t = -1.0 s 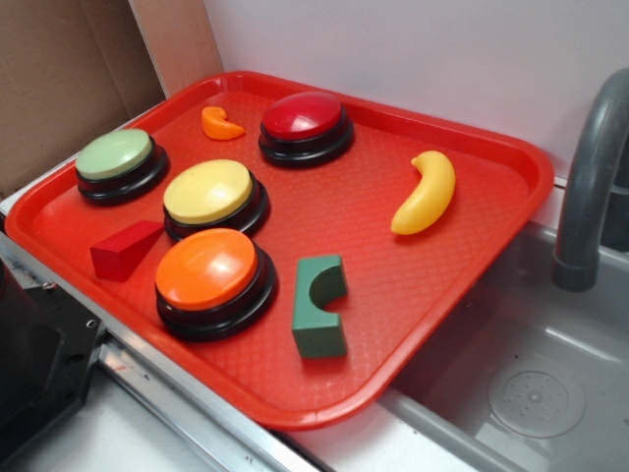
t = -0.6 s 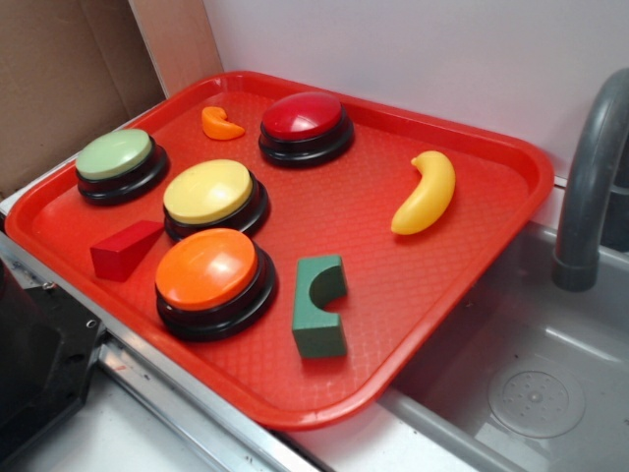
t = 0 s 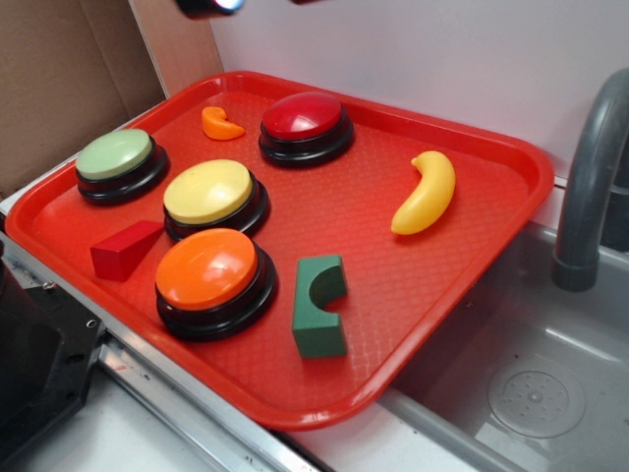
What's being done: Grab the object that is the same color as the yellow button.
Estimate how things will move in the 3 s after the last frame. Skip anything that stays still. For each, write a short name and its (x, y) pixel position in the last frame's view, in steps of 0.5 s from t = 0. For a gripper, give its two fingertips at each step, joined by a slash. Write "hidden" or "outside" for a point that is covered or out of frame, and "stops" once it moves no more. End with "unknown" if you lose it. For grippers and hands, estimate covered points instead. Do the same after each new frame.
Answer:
yellow toy banana: (428, 194) (428, 194) (428, 194) (428, 194) (428, 194) (414, 195) (393, 188)
robot's right gripper: (243, 13)/outside (365, 98)/(464, 97) (381, 121)/(471, 132) (401, 160)/(485, 173) (397, 203)/(477, 223) (406, 213)/(467, 230) (399, 201)/(446, 216)

